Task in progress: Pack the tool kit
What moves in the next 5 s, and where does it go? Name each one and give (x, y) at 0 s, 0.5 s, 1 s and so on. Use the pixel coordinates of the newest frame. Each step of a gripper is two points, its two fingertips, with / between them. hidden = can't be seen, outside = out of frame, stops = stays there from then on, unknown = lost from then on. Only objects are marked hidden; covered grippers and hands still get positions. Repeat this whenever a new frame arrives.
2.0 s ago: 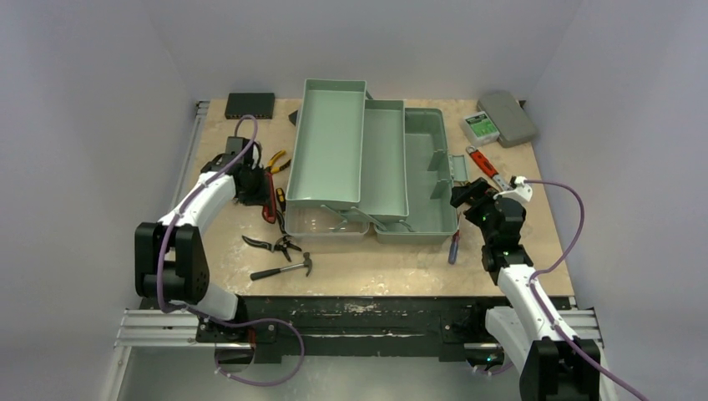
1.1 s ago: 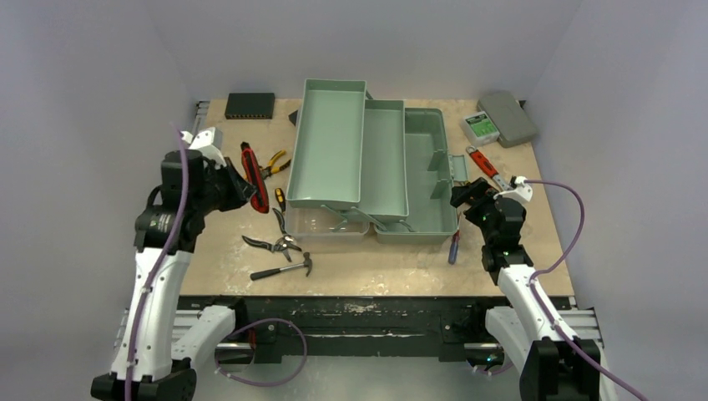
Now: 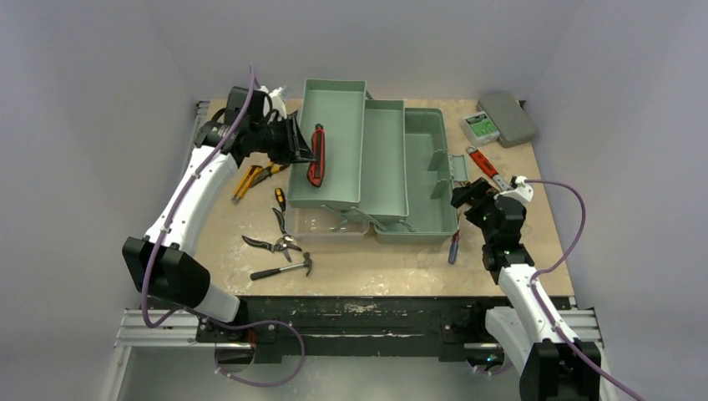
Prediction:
robot's left gripper: (310, 158)/(315, 157) (270, 153)/(300, 146) (218, 221)/(243, 199) (244, 243)/(263, 222) (257, 252)/(269, 236) (255, 255)/(261, 246) (258, 246)/(258, 246) (259, 245)/(259, 245) (255, 248)/(266, 231) (280, 275)/(292, 253) (287, 274)/(293, 261)

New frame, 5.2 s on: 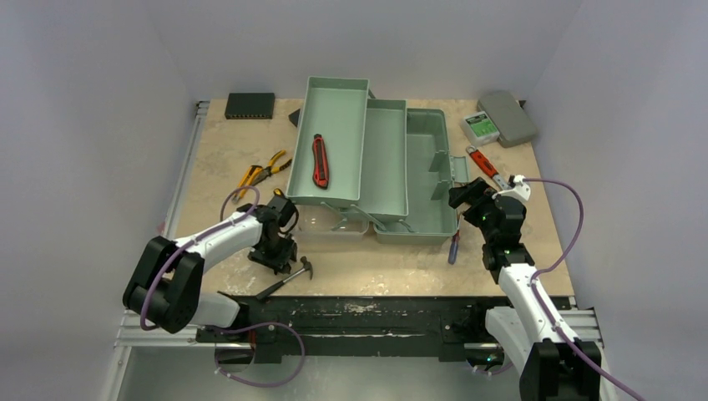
black-handled wire stripper pliers: (274, 244) (261, 236) (251, 221) (254, 195) (299, 148) (346, 148) (349, 160) stops
robot's left gripper: (288, 271)/(292, 263) (271, 252)/(271, 252) (267, 247)/(267, 247) (244, 211)/(244, 211) (285, 163)/(285, 163) (331, 160)/(333, 159) (307, 154)/(336, 149) (240, 149)/(268, 131) (227, 186)/(249, 164) (222, 160)/(247, 143) (230, 182)/(256, 178)

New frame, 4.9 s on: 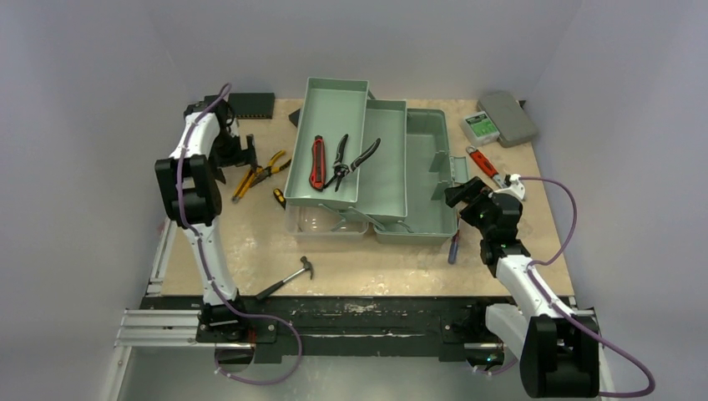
yellow utility knife: (246, 184) (246, 184) (245, 188) (242, 188) (243, 187) (238, 184) (237, 172) (267, 133) (309, 121) (323, 119) (335, 121)
robot's left gripper: (228, 182)/(256, 175) (231, 184)/(250, 185) (241, 193)/(242, 193) (244, 207)/(253, 206) (217, 174)/(247, 170) (238, 197)/(243, 197) (239, 191)/(243, 190) (258, 148)/(263, 146) (312, 148)/(316, 147) (324, 144)/(328, 143) (334, 123)/(347, 118)
robot's right gripper: (448, 189)/(467, 205) (447, 189)/(466, 204) (450, 186)/(470, 202) (451, 186)/(470, 202) (451, 186)/(470, 202) (451, 187)/(470, 202) (451, 187)/(470, 203) (451, 187)/(470, 203) (452, 187)/(473, 202) (452, 162)/(473, 173) (431, 157)/(449, 167)

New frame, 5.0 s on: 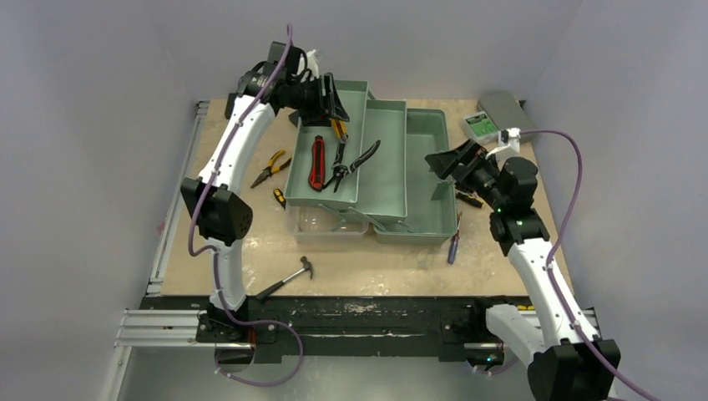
black-handled wire stripper pliers: (350, 164) (348, 164) (348, 164) (353, 158) (367, 145) (387, 140) (388, 155) (375, 164) (376, 168) stops
robot's left gripper: (334, 122)/(348, 118) (311, 115)/(333, 110) (254, 164)/(288, 160) (241, 171)/(277, 167) (246, 181)/(281, 178) (248, 181)/(282, 178) (263, 176)/(295, 177) (265, 178)/(297, 181) (264, 177)/(296, 181) (270, 179)/(300, 184) (272, 180)/(301, 186)
robot's right gripper: (427, 156)/(446, 166) (375, 144)/(396, 154) (359, 151)/(368, 156) (367, 145)/(368, 145) (379, 130)/(380, 130) (427, 119)/(427, 120) (395, 145)/(395, 145) (373, 145)/(374, 145) (374, 134)/(398, 143) (427, 123)/(455, 133) (442, 163)/(472, 173)

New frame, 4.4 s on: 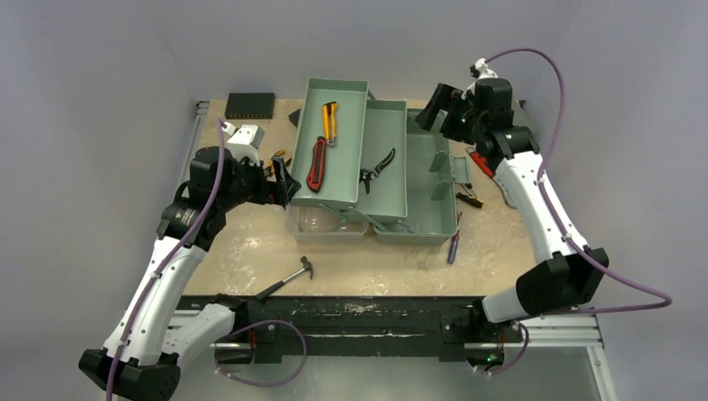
red utility knife: (316, 164) (316, 164) (316, 164) (310, 164) (301, 165) stops
black-handled wire stripper pliers: (377, 171) (377, 171) (377, 171) (370, 170) (362, 170) stops
yellow utility knife: (330, 123) (330, 123) (330, 123) (323, 123) (314, 123) stops
green cantilever toolbox: (373, 164) (373, 164) (373, 164) (366, 164) (357, 163) stops
blue and red screwdriver: (455, 240) (455, 240) (455, 240) (455, 240) (455, 240) (455, 240) (455, 240) (459, 240) (463, 229) (453, 202) (400, 169)
robot's right gripper: (419, 117)/(447, 127) (442, 160)/(472, 170) (430, 195)/(458, 204) (411, 195)/(438, 203) (405, 184)/(433, 193) (446, 193)/(475, 208) (447, 220)/(472, 235) (452, 237)/(455, 238) (474, 219)/(477, 221) (468, 198)/(471, 199) (395, 161)/(398, 162)

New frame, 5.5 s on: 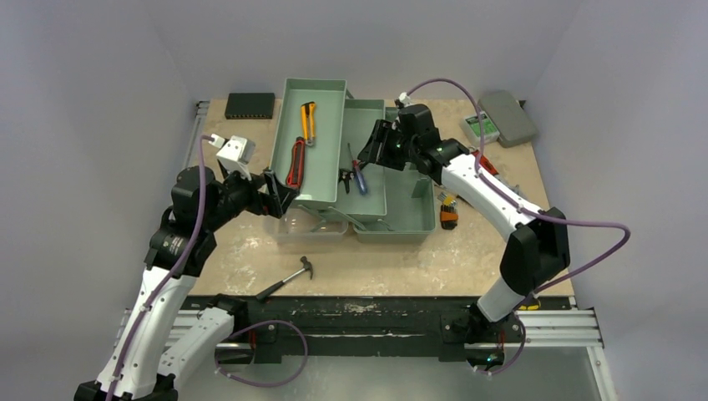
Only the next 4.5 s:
robot's right gripper: (360, 155)/(374, 159) (404, 146)/(423, 151) (468, 198)/(486, 206) (445, 208)/(468, 223) (442, 211)/(465, 224) (440, 213)/(456, 219) (456, 214)/(467, 220) (470, 182)/(478, 186) (448, 158)/(461, 163) (456, 208)/(485, 221)

